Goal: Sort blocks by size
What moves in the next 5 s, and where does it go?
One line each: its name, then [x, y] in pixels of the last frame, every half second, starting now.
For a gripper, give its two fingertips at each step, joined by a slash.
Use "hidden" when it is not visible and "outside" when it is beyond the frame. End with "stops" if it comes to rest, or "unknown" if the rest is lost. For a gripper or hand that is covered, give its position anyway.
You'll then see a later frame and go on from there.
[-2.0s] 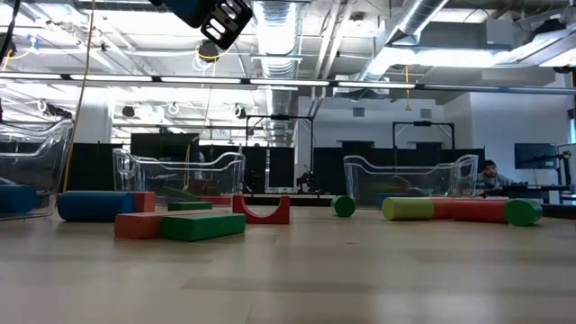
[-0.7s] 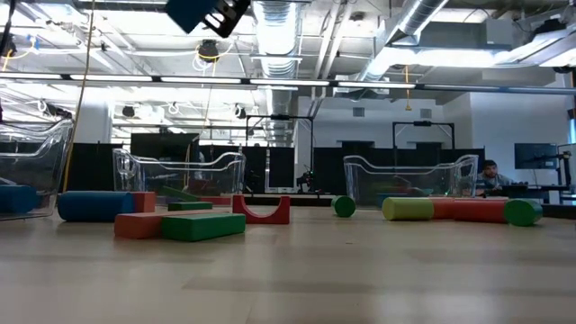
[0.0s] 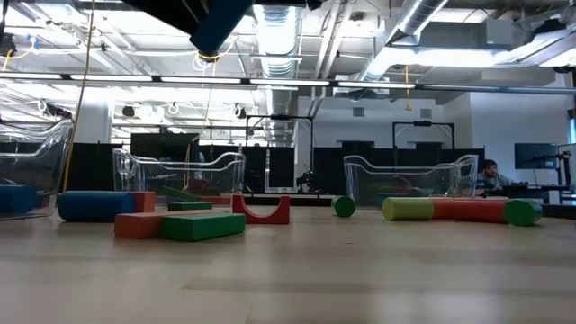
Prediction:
blue rectangular block: [223, 18] [223, 15] [223, 11] [223, 8] [227, 12] [229, 29] [217, 91] [196, 124] [191, 150] [186, 177] [184, 187]
robot's left gripper: [217, 40]/[200, 35] [213, 36]/[198, 29] [224, 41]/[211, 37] [226, 42]/[219, 39] [223, 45]/[219, 45] [223, 56]/[220, 56] [205, 110]/[203, 111] [176, 134]/[176, 135] [161, 177]/[162, 177] [171, 156]/[172, 156] [182, 92]/[182, 89]
robot's right gripper: outside outside outside outside outside [238, 8]/[248, 13] [280, 76]/[290, 74] [303, 93]/[309, 90] [309, 90]/[315, 87] stops

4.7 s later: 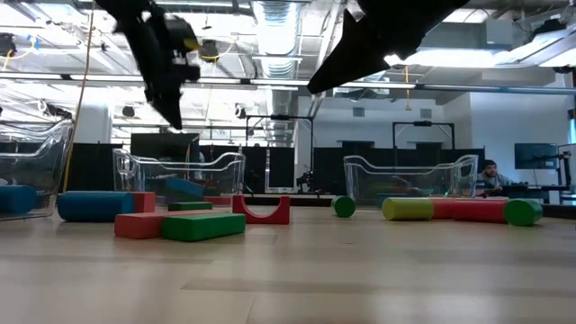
red arch block: [131, 203] [131, 203] [131, 203] [131, 203] [131, 203] [131, 203] [131, 203] [131, 203] [128, 204] [124, 205] [167, 170]
blue cylinder block: [95, 206] [95, 206] [95, 206] [95, 206] [95, 206] [95, 206] [95, 206] [95, 206] [88, 207] [66, 208] [66, 208]
robot's left gripper: [176, 129]/[178, 129] [181, 71]/[178, 66] [180, 54]/[170, 46] [174, 90]/[161, 86] [198, 88]/[187, 86] [191, 138]/[180, 138] [212, 150]/[207, 151] [166, 167]/[158, 167] [139, 176]/[129, 176] [128, 217]/[117, 220] [170, 178]/[167, 179]
robot's right gripper: [310, 91]/[317, 88] [312, 89]/[318, 86] [318, 89]/[322, 85] [320, 89]/[324, 85] [323, 93]/[327, 89] [337, 108]/[340, 101] [345, 115]/[348, 108] [351, 122]/[353, 114] stops

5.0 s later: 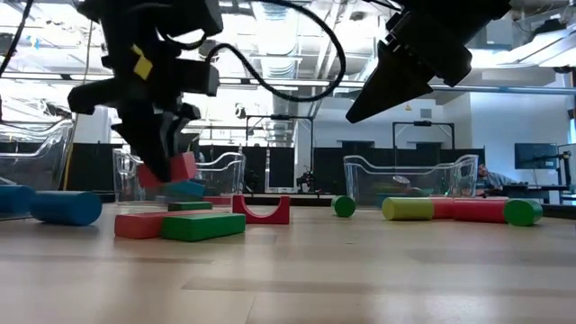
red arch block: [167, 170] [212, 94] [242, 50] [249, 60] [259, 59] [264, 52] [265, 50] [274, 61] [297, 91] [330, 108] [366, 110]
robot's left gripper: [170, 178]/[167, 179] [229, 83]/[227, 81] [248, 52]/[245, 51] [259, 74]/[256, 74] [268, 61]/[266, 61] [274, 47]/[271, 46] [274, 46]/[271, 44] [276, 48]/[267, 43] [268, 46]/[253, 38] [226, 96]/[206, 92] [224, 99]/[200, 95]
robot's right gripper: [349, 120]/[352, 113] [324, 95]/[330, 92] [278, 33]/[293, 37] [253, 18]/[267, 31] [256, 29]/[268, 44] [259, 34]/[270, 45] [263, 36]/[270, 44] [270, 42]/[276, 49] [295, 80]/[301, 82] [320, 99]/[325, 97] [363, 93]/[370, 90]

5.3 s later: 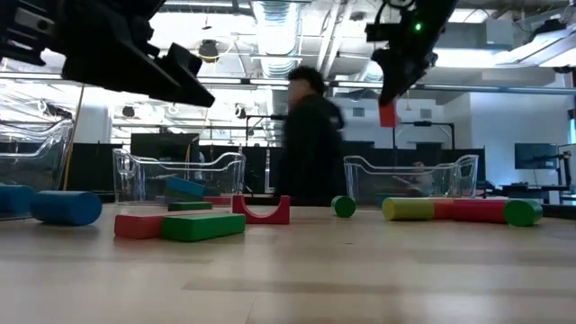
red arch block: [388, 112] [405, 140] [422, 168] [418, 197] stops
robot's left gripper: [209, 102]/[179, 95] [198, 85]/[160, 76] [199, 83]/[161, 74] [199, 82]/[162, 72] [199, 83]/[162, 72] [200, 83]/[163, 73] [215, 63]/[185, 55] [217, 19]/[191, 8] [215, 25]/[188, 16] stops
robot's right gripper: [381, 106]/[388, 103] [395, 128]/[403, 126] [414, 163]/[423, 162] [404, 162]/[417, 162] [384, 124]/[397, 128] [378, 81]/[384, 91] [399, 76]/[397, 89] [427, 58]/[418, 78] [505, 30]/[481, 67] [567, 103]/[532, 127] [561, 143]/[544, 140]

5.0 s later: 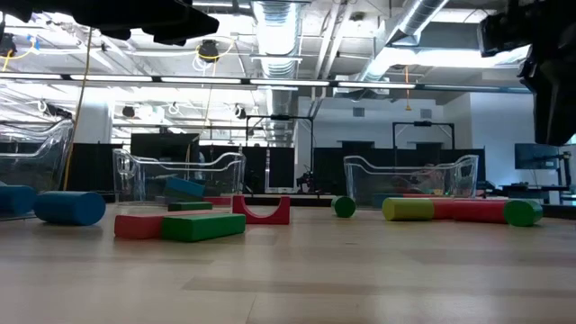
robot's left gripper: [214, 25]/[188, 16] [213, 31]/[186, 23] [213, 29]/[186, 22] outside outside [214, 7]/outside stops
robot's right gripper: [561, 143]/[544, 140] [574, 93]/[538, 119] outside outside outside outside outside outside outside outside outside

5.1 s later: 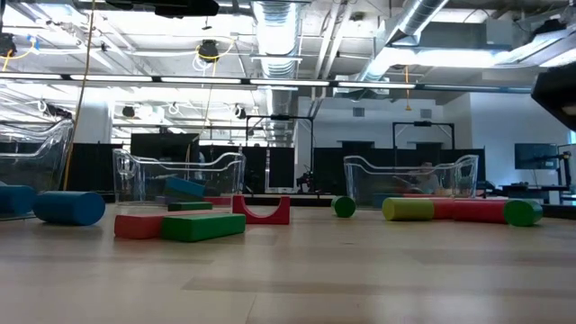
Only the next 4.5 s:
long red block: [171, 223] [172, 223] [173, 223] [175, 223] [175, 223] [175, 223] [175, 223] [175, 223] [164, 223] [206, 203]
green rectangular block: [203, 227] [203, 227] [203, 227] [203, 227] [203, 227] [203, 227] [203, 227] [199, 227] [175, 230] [176, 232]
robot's left gripper: [215, 9]/[192, 1] outside outside outside [172, 5]/outside [148, 50]/[98, 41] [126, 73]/[74, 64] [131, 66]/[81, 55] [134, 62]/[83, 50] [134, 62]/[83, 50]
robot's right gripper: outside [512, 121]/[466, 125] [301, 27]/[295, 34] [317, 47]/[310, 52] [361, 99]/[347, 104] [282, 171]/[270, 163] [232, 164]/[220, 161] [228, 212]/[210, 201] [225, 221]/[207, 208] [275, 223]/[257, 218]

